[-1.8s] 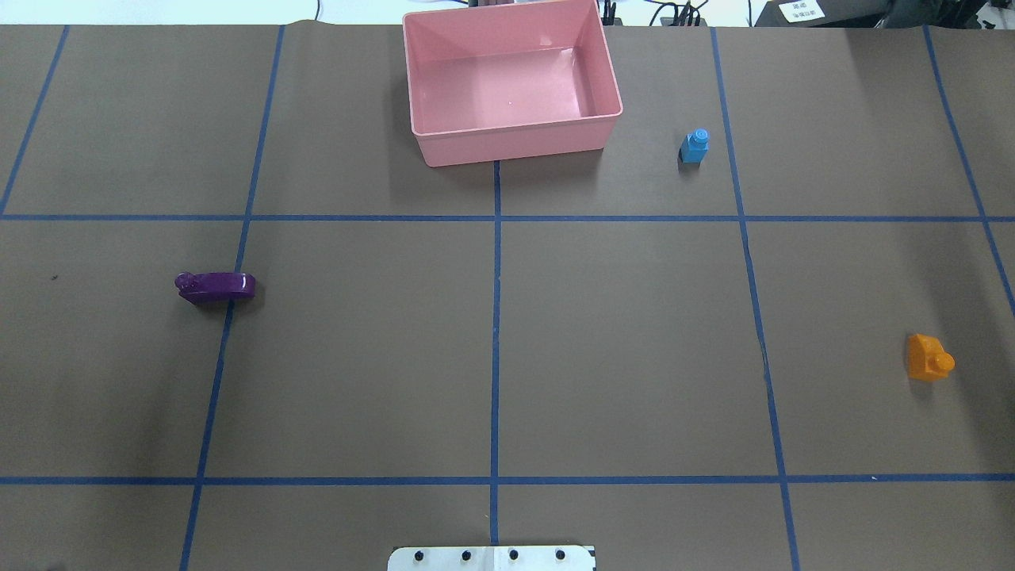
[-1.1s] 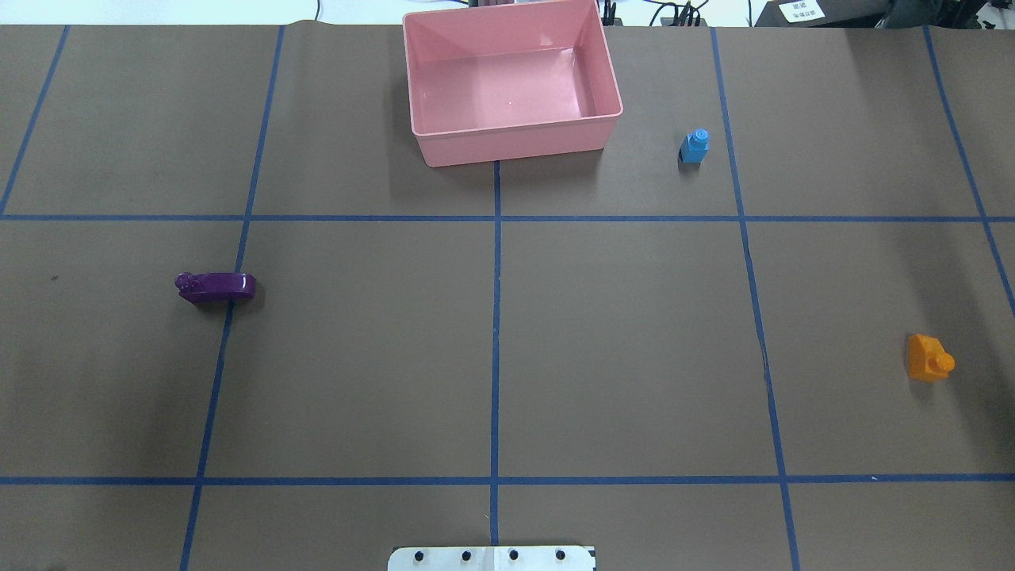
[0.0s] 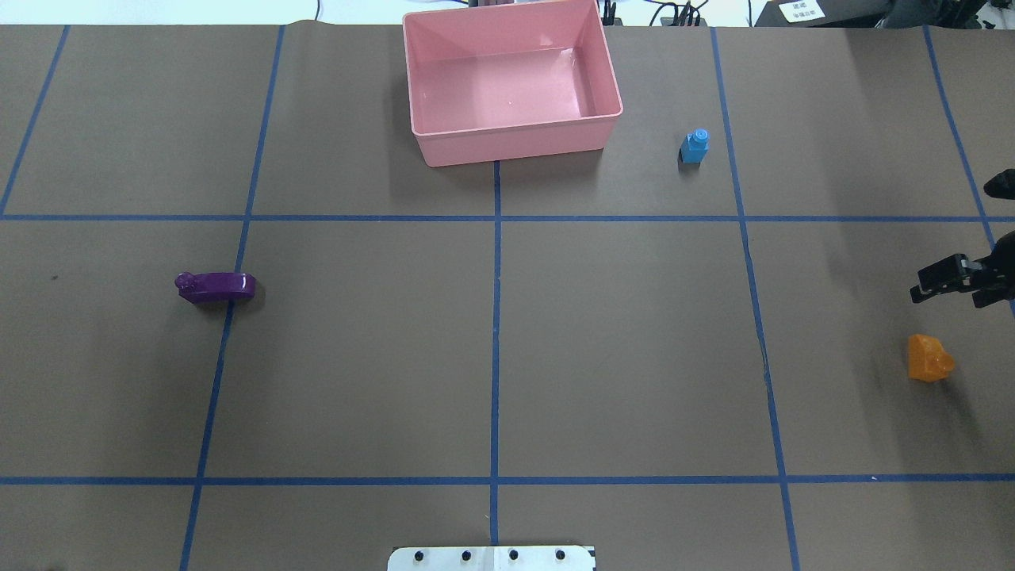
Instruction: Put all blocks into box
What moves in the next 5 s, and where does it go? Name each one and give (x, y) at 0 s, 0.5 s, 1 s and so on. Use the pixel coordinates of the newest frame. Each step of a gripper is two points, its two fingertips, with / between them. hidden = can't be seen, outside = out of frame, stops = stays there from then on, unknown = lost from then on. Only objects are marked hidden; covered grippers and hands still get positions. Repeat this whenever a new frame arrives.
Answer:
orange block: (929, 357) (933, 349) (936, 342) (939, 334) (958, 293) (943, 237) (878, 174) (803, 111) (724, 74) (655, 22) (620, 6)
robot's left gripper: outside outside outside outside (7, 204)/(64, 213) (109, 237)/(159, 257) (175, 261)/(210, 298) (196, 255)/(224, 298) (198, 250)/(225, 293) (201, 255)/(226, 298) (199, 261)/(225, 305)
robot's right gripper: (911, 297)/(967, 301) (887, 350)/(943, 351) (898, 365)/(945, 366) (922, 339)/(943, 341) (943, 285)/(963, 290) (913, 201)/(934, 208) (865, 132)/(888, 140) (796, 104)/(820, 113) (708, 64)/(731, 75) (646, 12)/(671, 23) outside/(637, 1)

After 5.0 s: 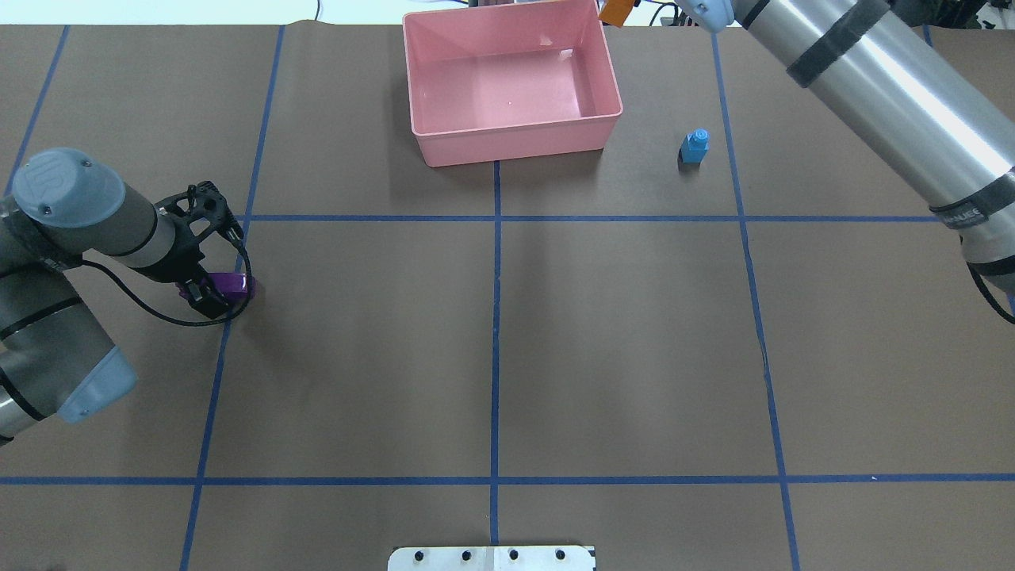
orange block: (619, 5) (595, 19) (578, 46) (568, 95) (566, 113) stops
purple block: (216, 287) (216, 287) (216, 287) (212, 284) (208, 282) (226, 258) (302, 169) (392, 76) (425, 25) (433, 28) (437, 39)
robot's left gripper: (200, 261)/(225, 305) (199, 264)/(225, 308) (199, 266)/(223, 308) (195, 269)/(216, 303) (194, 283)/(205, 300) (209, 262)/(223, 279) (284, 174)/(306, 184) (382, 74)/(406, 77) (421, 19)/(445, 20) (423, 23)/(445, 25) (428, 35)/(449, 38)
robot's right gripper: outside/(635, 1) (584, 10)/(606, 19) (564, 41)/(586, 48) (543, 47)/(588, 60) (533, 11)/(593, 32) outside/(630, 0) (657, 10)/(719, 25) (688, 69)/(747, 74) (676, 113)/(733, 113) (684, 127)/(739, 125) (677, 126)/(729, 124)

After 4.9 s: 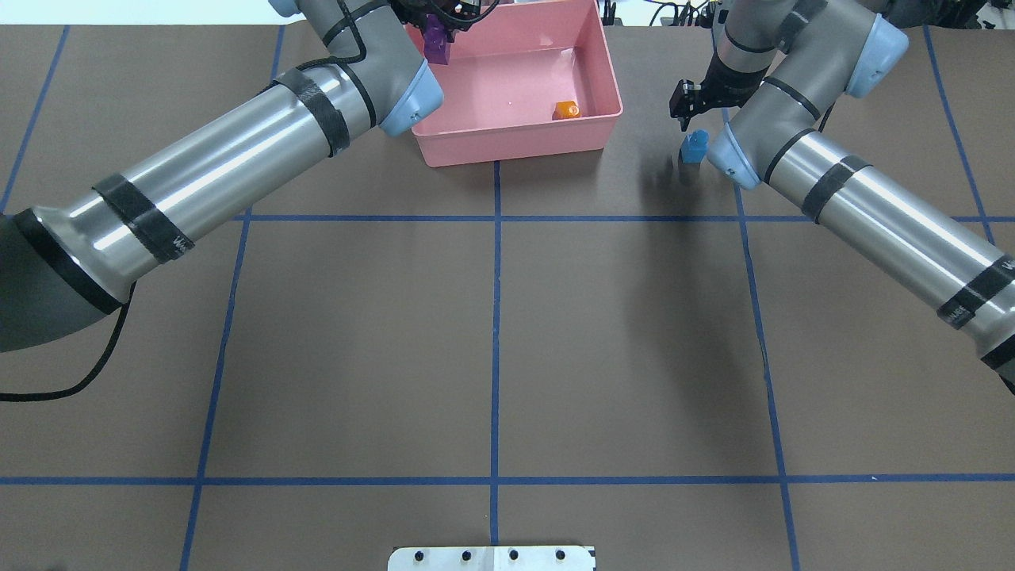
purple block: (436, 38) (438, 43) (442, 65) (446, 98) (447, 106) stops
small blue block: (695, 146) (695, 146) (695, 145) (696, 145) (693, 105) (651, 73) (610, 41) (576, 53) (553, 54) stops
robot's left gripper: (428, 34)/(449, 37) (428, 37)/(449, 40) (431, 43)/(453, 45) (415, 35)/(473, 41) (413, 38)/(473, 45) (326, 58)/(387, 78) (189, 122)/(251, 153) (91, 198)/(154, 232) (8, 266)/(64, 309) outside/(44, 392) outside/(22, 504)
robot's right gripper: (682, 128)/(735, 126) (666, 125)/(719, 123) (666, 143)/(716, 141) (680, 140)/(707, 140) (687, 98)/(709, 100) (652, 56)/(675, 59) (598, 35)/(620, 37) (561, 47)/(583, 49) (549, 39)/(604, 52) (614, 48)/(676, 65) (739, 110)/(802, 124)

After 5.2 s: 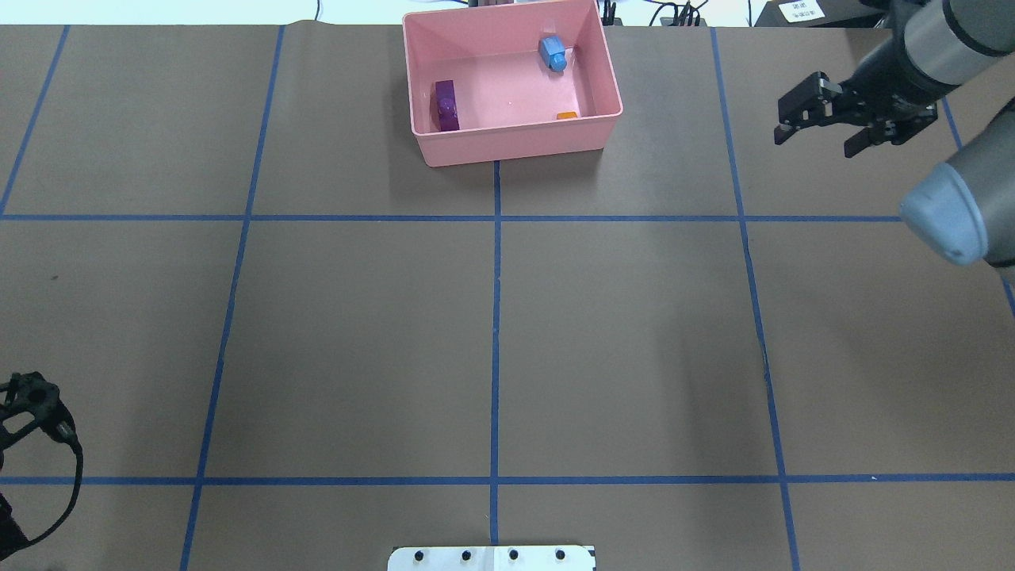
robot's left gripper: outside/(13, 540) outside outside outside outside outside outside outside outside outside (133, 520)/(156, 532)
robot's right gripper: (775, 138)/(838, 151) (852, 219)/(917, 228) (909, 282)/(976, 288) (932, 305)/(1000, 309) (953, 324)/outside (959, 332)/outside (959, 331)/outside (960, 332)/outside (962, 330)/outside (979, 330)/outside outside

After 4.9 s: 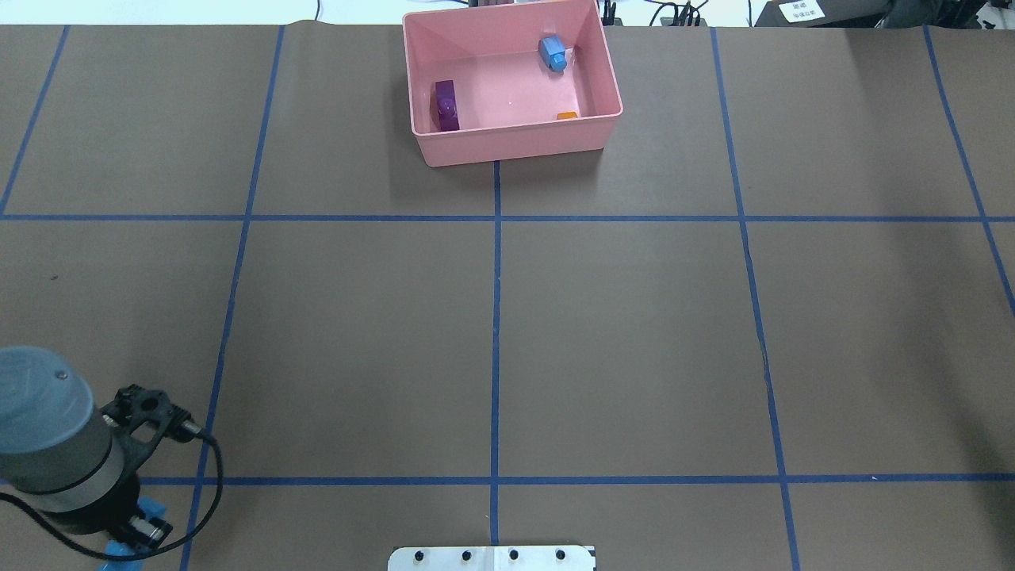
long blue block: (132, 541) (167, 452) (206, 364) (252, 296) (282, 225) (283, 201) (285, 182) (296, 163) (308, 155) (331, 139) (380, 101)
robot's left gripper: (112, 540)/(135, 553) (156, 440)/(181, 448) (206, 322)/(233, 328) (262, 228)/(289, 232) (270, 194)/(297, 197) (271, 182)/(298, 185) (272, 152)/(299, 156) (282, 134)/(310, 138) (283, 133)/(310, 137) (322, 109)/(349, 110) (402, 58)/(426, 54)

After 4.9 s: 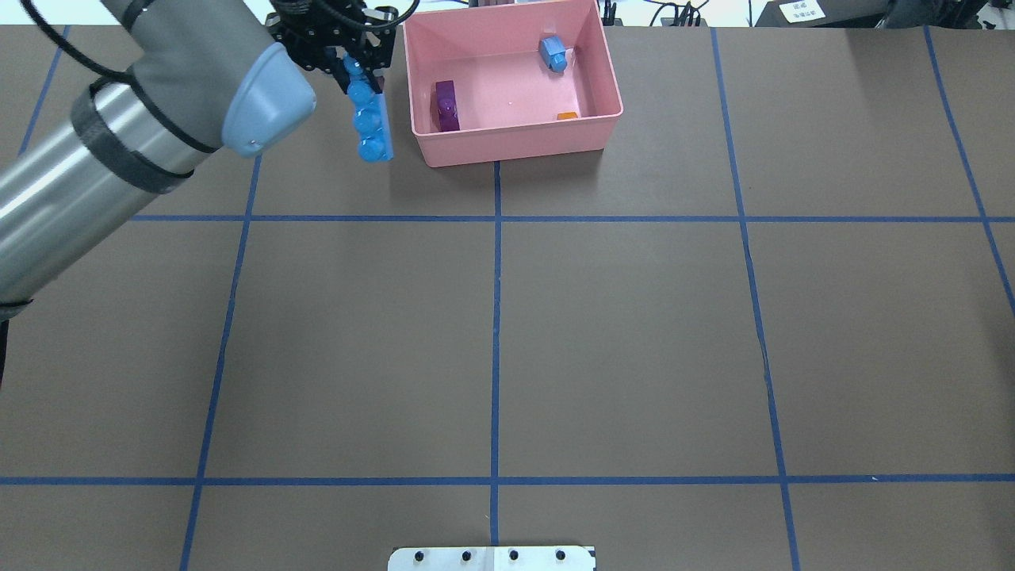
long blue block: (368, 111) (426, 64) (464, 80) (493, 117) (520, 121) stops
green block: hidden hidden hidden hidden (968, 30) (737, 6) (625, 22) (538, 47) (514, 73) stops
robot's left gripper: (386, 68)/(411, 64) (425, 37)/(446, 29) (437, 42)/(458, 32) (411, 37)/(464, 9) outside outside (9, 60)/(79, 69) outside/(52, 85) outside/(33, 80) outside/(25, 94) outside/(12, 127)
robot's right gripper: outside outside outside outside (973, 16)/(1001, 10) outside (577, 0)/(600, 1) (520, 33)/(544, 35) (516, 20)/(575, 23) (704, 36)/(762, 28) (916, 84)/(969, 71)

